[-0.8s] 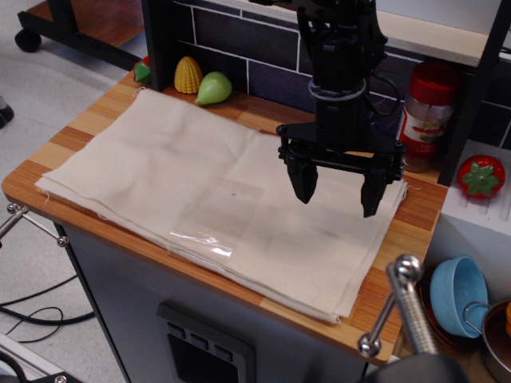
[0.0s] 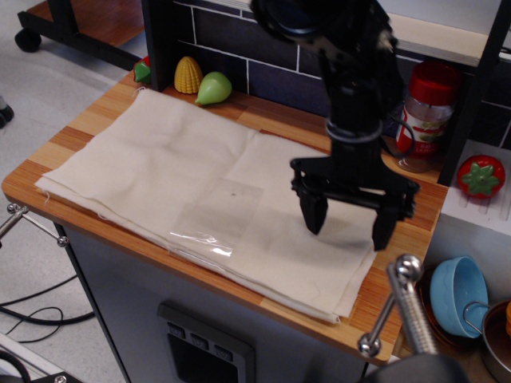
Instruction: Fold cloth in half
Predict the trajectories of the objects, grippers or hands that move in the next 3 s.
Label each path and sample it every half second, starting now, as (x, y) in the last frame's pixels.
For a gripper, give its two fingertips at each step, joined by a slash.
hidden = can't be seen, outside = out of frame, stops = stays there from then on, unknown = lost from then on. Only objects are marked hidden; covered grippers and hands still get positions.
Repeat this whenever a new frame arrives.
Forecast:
cream cloth: (227, 195) (229, 195) (231, 196) (218, 186) (192, 163) (168, 134) (141, 132)
black robot gripper: (315, 234)/(378, 250) (324, 236)/(369, 247) (332, 238)/(360, 244) (317, 205)/(338, 208) (255, 130)/(277, 135) (174, 63)/(193, 69) (108, 64)/(123, 70)

